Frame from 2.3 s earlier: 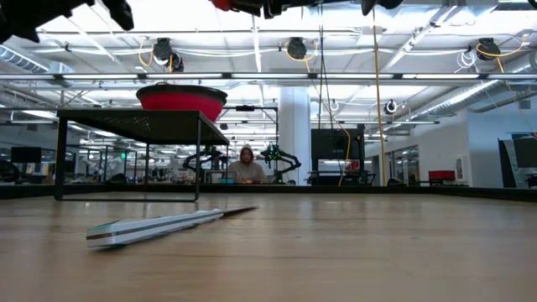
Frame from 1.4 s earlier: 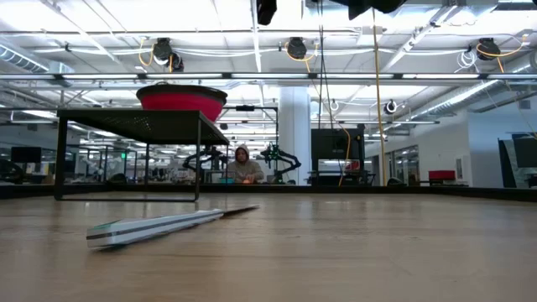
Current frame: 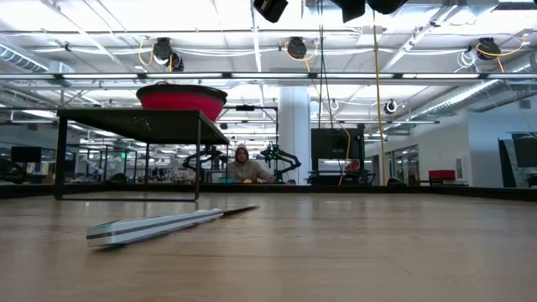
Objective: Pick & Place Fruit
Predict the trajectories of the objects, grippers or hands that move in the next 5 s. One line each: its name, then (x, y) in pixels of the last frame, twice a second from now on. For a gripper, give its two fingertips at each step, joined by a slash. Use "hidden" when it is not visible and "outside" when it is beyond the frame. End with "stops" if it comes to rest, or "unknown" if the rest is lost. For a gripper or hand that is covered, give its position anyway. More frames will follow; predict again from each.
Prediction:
red fruit: hidden hidden hidden hidden hidden hidden hidden (180, 0) (180, 6) (181, 21) (185, 50)
robot's left gripper: outside outside outside outside outside outside outside outside (181, 6)/(186, 3) (182, 15)/(187, 12) (188, 46)/(193, 43)
robot's right gripper: outside outside outside outside outside outside outside outside (288, 2)/(288, 2) (325, 14)/(325, 14) (348, 33)/(348, 33)

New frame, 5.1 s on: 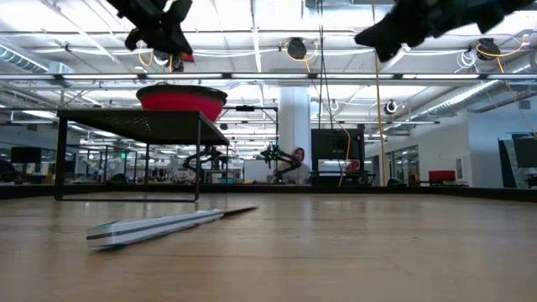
robot's left gripper: (188, 53)/(193, 51) (187, 81)/(192, 79) (198, 96)/(202, 94) (198, 97)/(202, 95) (197, 92)/(206, 87) (199, 30)/(203, 15) outside outside outside (228, 12)/outside (203, 64)/(239, 33)
robot's right gripper: (354, 37)/(354, 37) (373, 39)/(373, 39) (372, 41)/(372, 41) (372, 41)/(372, 41) (372, 41)/(372, 41) (372, 41)/(372, 41) (378, 38)/(378, 38) (389, 47)/(389, 47) (399, 55)/(399, 55) (404, 69)/(404, 69) (423, 49)/(423, 49)

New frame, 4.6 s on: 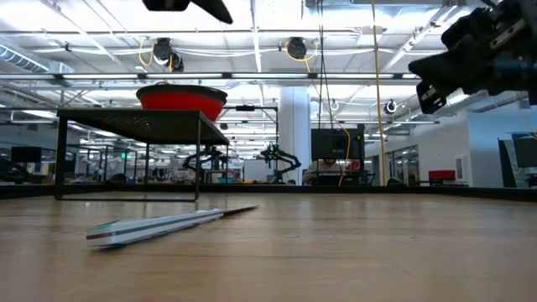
white-handled knife: (163, 226) (163, 226) (163, 226) (163, 226) (163, 226) (171, 207) (193, 161) (215, 115) (234, 75) (249, 46) (245, 31)
robot's left gripper: (230, 20)/outside (194, 82)/(234, 53) (174, 173)/(217, 160) (171, 190)/(210, 185) (158, 240)/(200, 241) (166, 247)/(184, 247) (172, 244)/(179, 244) (213, 174)/(216, 173) (247, 54)/(249, 53) (254, 18)/(255, 17) (231, 37)/(232, 36)
robot's right gripper: (408, 68)/(408, 68) (426, 48)/(426, 48) (427, 47)/(427, 47) (426, 45)/(426, 45) (427, 43)/(427, 43) (426, 42)/(426, 42) (426, 42)/(426, 42) (426, 42)/(426, 42) (426, 42)/(426, 42) (426, 42)/(426, 42) (416, 48)/(416, 48)

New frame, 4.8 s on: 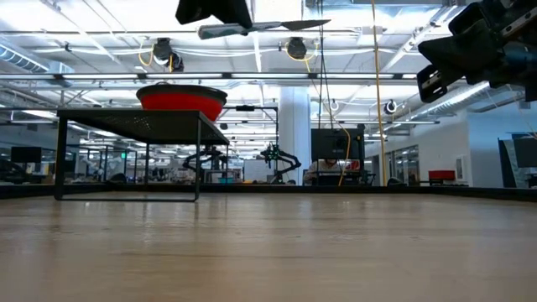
white-handled knife: (258, 28) (224, 35) (209, 44) (208, 46) (204, 58) (192, 73) (159, 80) (135, 95) hidden hidden hidden
robot's left gripper: (248, 28)/(249, 26) (203, 34)/(203, 33) (182, 48)/(181, 47) (182, 50)/(181, 50) (185, 50)/(184, 50) (176, 77)/(175, 76) (142, 80)/(140, 80) (136, 101)/(133, 101) (135, 106)/(133, 106) (126, 112)/(124, 113) (127, 115)/(124, 115)

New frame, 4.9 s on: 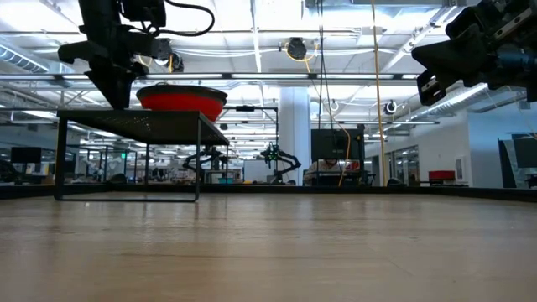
robot's left gripper: (127, 114)/(124, 114) (123, 122)/(120, 122) (122, 123)/(119, 123) (121, 123)/(118, 123) (123, 123)/(116, 123) (126, 119)/(115, 120) (125, 118)/(115, 120) (123, 116)/(113, 117) (129, 58)/(123, 53) (132, 6)/(131, 4) outside

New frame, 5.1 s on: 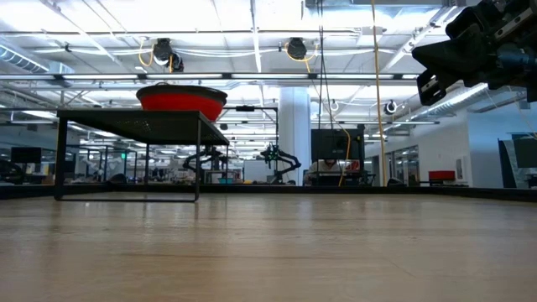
robot's left gripper: outside outside outside (72, 8)/(71, 7) (88, 8)/(87, 8) (94, 34)/(94, 34) (102, 59)/(101, 58) stops
robot's right gripper: (412, 53)/(412, 53) (412, 53)/(412, 53) (412, 53)/(412, 53) (412, 53)/(412, 53) (412, 51)/(412, 51) (412, 51)/(412, 51) (411, 51)/(411, 51) (411, 51)/(411, 51) (412, 51)/(412, 51) (412, 51)/(412, 51) (422, 40)/(422, 40)

